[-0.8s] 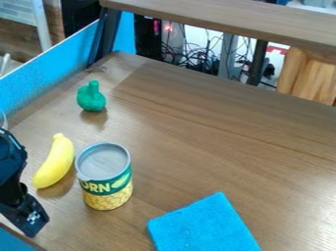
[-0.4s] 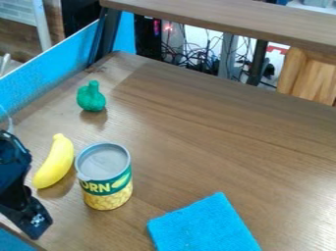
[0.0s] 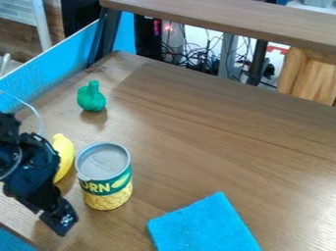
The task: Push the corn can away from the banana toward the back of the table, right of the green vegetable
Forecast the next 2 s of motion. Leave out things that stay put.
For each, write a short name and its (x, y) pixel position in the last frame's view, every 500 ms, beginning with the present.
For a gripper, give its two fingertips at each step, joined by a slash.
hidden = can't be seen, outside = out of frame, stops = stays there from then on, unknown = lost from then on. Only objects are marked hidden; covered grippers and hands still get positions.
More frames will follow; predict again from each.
yellow and green corn can: (104, 176) (118, 165) (137, 152) (163, 136) (190, 120)
black robot gripper: (64, 234)/(33, 211) (99, 211)/(69, 192) (131, 189)/(102, 175) (159, 170)/(132, 158) (188, 151)/(161, 142)

